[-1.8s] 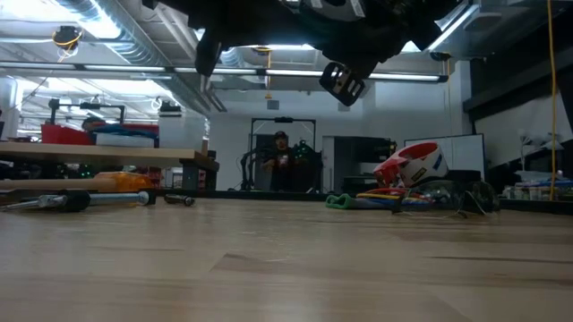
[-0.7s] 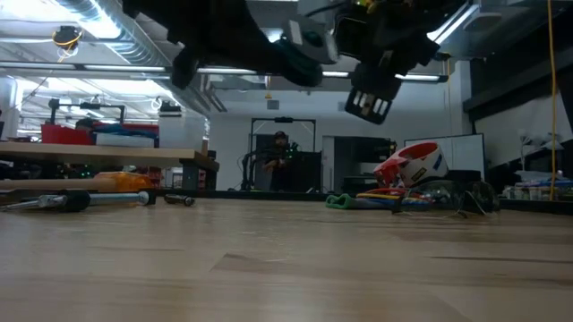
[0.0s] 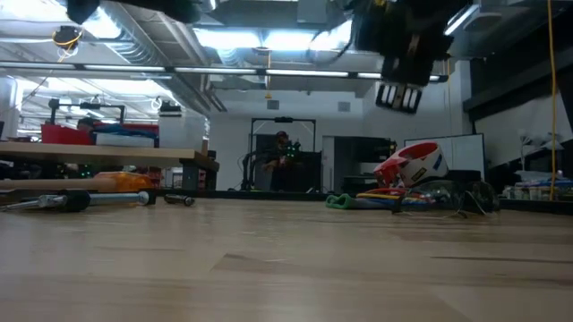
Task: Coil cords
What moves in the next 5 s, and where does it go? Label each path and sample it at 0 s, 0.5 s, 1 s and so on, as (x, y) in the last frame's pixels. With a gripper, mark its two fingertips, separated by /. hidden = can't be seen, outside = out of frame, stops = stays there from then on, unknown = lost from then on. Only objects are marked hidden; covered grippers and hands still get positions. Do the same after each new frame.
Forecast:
green wire spool: (182, 3) (148, 58) (160, 85) (171, 113) (198, 139) (229, 165) (255, 188) (259, 196) stops
robot's left gripper: (165, 4)/(165, 4) (133, 58)/(133, 58) (140, 108)/(140, 108) (162, 120)/(162, 120) (212, 141)/(212, 141) (244, 191)/(244, 191) (233, 217)/(233, 217) (234, 222)/(238, 218) (229, 231)/(239, 221) (216, 220)/(223, 212) (233, 25)/(233, 17)
robot's right gripper: (414, 37)/(406, 68) outside outside outside outside outside outside outside outside outside outside

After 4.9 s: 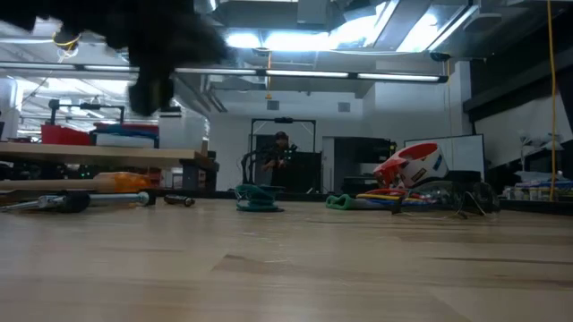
robot's left gripper: (232, 69)/(233, 61) outside outside (168, 14)/(167, 10) (164, 36)/(162, 32) (159, 77)/(158, 74) (154, 104)/(153, 102) (143, 145)/(142, 144) (143, 144)/(142, 143) (147, 112)/(146, 110) (146, 73)/(144, 70)
robot's right gripper: outside outside outside (494, 15)/(473, 31) (472, 50)/(458, 62) (495, 63)/(475, 77) (450, 83)/(441, 94) (441, 101)/(436, 109) (442, 99)/(437, 108) (470, 71)/(456, 84) (473, 70)/(458, 83)

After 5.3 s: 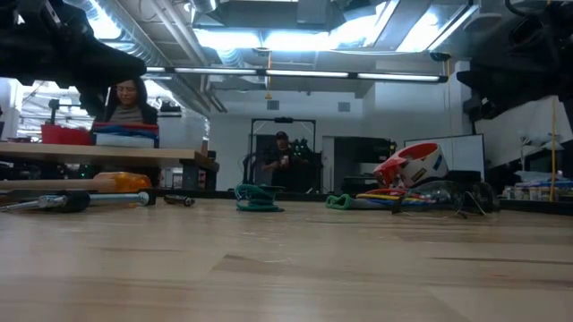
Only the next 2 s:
robot's left gripper: (145, 70)/(144, 67) (151, 76)/(150, 73) (157, 89)/(157, 86) stops

